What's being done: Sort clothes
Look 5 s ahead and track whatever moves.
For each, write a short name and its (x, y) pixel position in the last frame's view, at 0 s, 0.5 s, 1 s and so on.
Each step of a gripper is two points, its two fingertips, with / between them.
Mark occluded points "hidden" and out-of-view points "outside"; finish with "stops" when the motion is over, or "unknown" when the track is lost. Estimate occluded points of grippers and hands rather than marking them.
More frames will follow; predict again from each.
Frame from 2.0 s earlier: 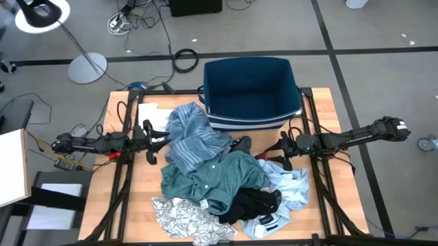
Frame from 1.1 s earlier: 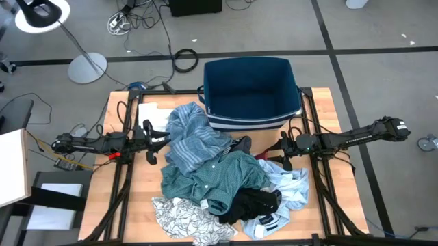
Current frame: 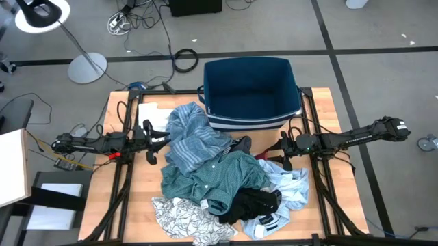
robot's right gripper: (267, 158)/(266, 150) (267, 158)/(266, 150) (267, 158)/(266, 150) (267, 158)/(266, 150) (267, 158)/(266, 150) (267, 158)/(266, 150) (265, 157)/(265, 148) (265, 151)/(264, 142) (276, 139)/(272, 129) (256, 133)/(256, 124) (229, 149)/(229, 140)

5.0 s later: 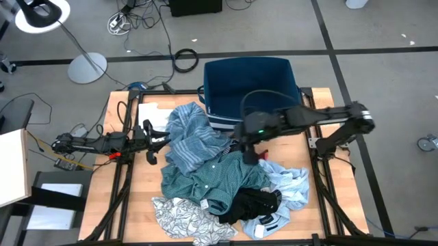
green checked shirt: (214, 180) (214, 180) (214, 180) (214, 179) (212, 162) (224, 122) (263, 85) (274, 82) (258, 108) stops
robot's right gripper: (230, 149)/(230, 139) (225, 165)/(222, 153) (223, 170)/(221, 160) (225, 153)/(225, 153) (226, 124)/(226, 124) (239, 55)/(239, 55) outside outside (263, 72)/(263, 71) (266, 83)/(270, 78) (283, 112)/(289, 107)

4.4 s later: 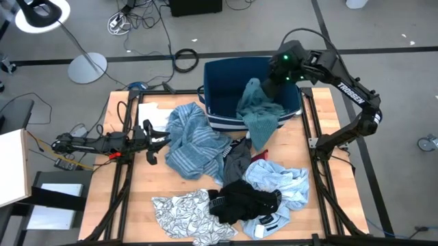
green checked shirt: (259, 111) (258, 111) (257, 110) (256, 109) (254, 106) (255, 95) (253, 98) (252, 101) stops
robot's right gripper: (265, 80)/(268, 77) (280, 106)/(286, 101) (282, 136)/(288, 131) (259, 145)/(263, 140) (252, 125)/(252, 125) (262, 62)/(262, 62) (251, 79)/(252, 78) (257, 83)/(261, 79) (268, 97)/(272, 93) (280, 123)/(282, 118) (274, 154)/(276, 149)

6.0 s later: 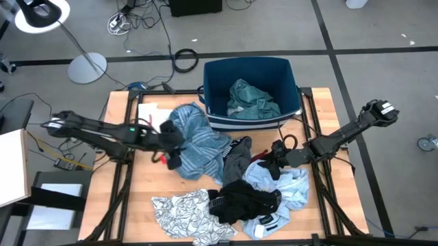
blue striped towel: (195, 142) (195, 143) (194, 141) (183, 126) (205, 105) (217, 118) (216, 127) stops
robot's left gripper: (185, 141)/(187, 148) (188, 153)/(188, 154) (181, 126)/(181, 126) (183, 63)/(183, 63) (211, 7)/(211, 7) (242, 39)/(242, 39) (228, 84)/(229, 86) (212, 83)/(216, 88) (182, 96)/(187, 103) (191, 132)/(195, 137) (198, 141)/(202, 146)

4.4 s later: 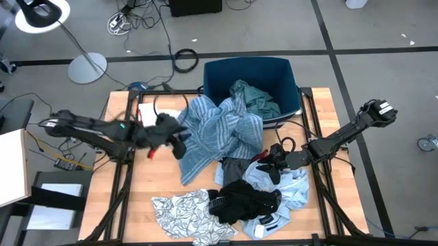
blue striped towel: (215, 131) (215, 131) (222, 123) (229, 114) (236, 106) (238, 108) (240, 110) (241, 110) (241, 109) (241, 108) (239, 104)
robot's left gripper: (188, 128)/(192, 134) (197, 140)/(201, 144) (207, 136)/(210, 139) (225, 129)/(225, 129) (229, 77)/(229, 77) (232, 61)/(232, 61) (216, 77)/(218, 80) (204, 110)/(206, 115) (181, 140)/(182, 144) (185, 152)/(185, 155) (184, 153)/(185, 156)
robot's right gripper: (256, 168)/(257, 162) (256, 167)/(257, 162) (256, 167)/(257, 162) (256, 167)/(257, 162) (256, 166)/(257, 160) (256, 166)/(257, 160) (256, 166)/(257, 160) (256, 167)/(257, 162) (254, 167)/(255, 161) (244, 154)/(246, 149) (235, 107)/(235, 107)

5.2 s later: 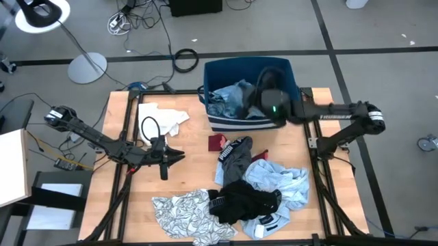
black underwear: (255, 202) (255, 202) (255, 202) (254, 202) (253, 202) (241, 160) (229, 118) (241, 85) (259, 87) (261, 99) (260, 103)
robot's right gripper: (240, 83)/(240, 83) (256, 84)/(257, 82) (264, 129)/(266, 124) (252, 183)/(252, 177) (246, 204)/(246, 199) (234, 172)/(234, 172) (228, 91)/(228, 91) (279, 8)/(279, 8) (260, 66)/(260, 66) (246, 101)/(248, 99) (243, 105)/(251, 98)

